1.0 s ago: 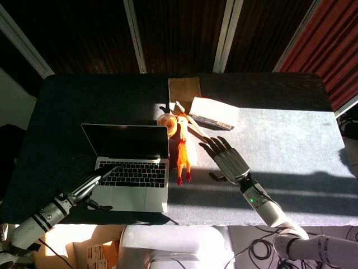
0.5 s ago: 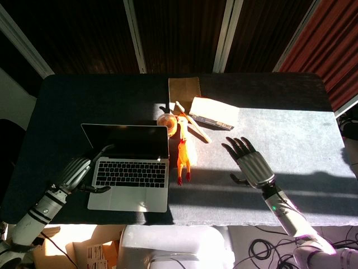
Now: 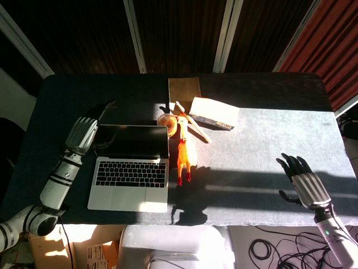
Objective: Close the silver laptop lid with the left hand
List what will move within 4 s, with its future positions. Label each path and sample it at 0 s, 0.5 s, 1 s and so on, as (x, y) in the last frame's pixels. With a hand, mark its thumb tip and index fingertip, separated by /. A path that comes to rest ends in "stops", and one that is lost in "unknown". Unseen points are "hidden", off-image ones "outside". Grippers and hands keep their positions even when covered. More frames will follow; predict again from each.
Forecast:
silver laptop: (129, 168) (128, 169) (128, 177) (128, 188) (127, 190) (129, 191) stops
left robot hand: (115, 134)/(115, 101) (124, 142)/(130, 121) (127, 155)/(133, 141) (124, 176)/(132, 164) (117, 196)/(126, 184) (112, 212)/(124, 199) (112, 220)/(125, 205) (102, 217)/(113, 191) (56, 216)/(54, 186)
right robot hand: (280, 191)/(276, 159) (285, 192)/(282, 160) (286, 194)/(283, 161) (286, 196)/(282, 164) (287, 198)/(283, 166) (287, 200)/(283, 167) (287, 200)/(284, 167) (292, 201)/(291, 167) (302, 202)/(305, 169)

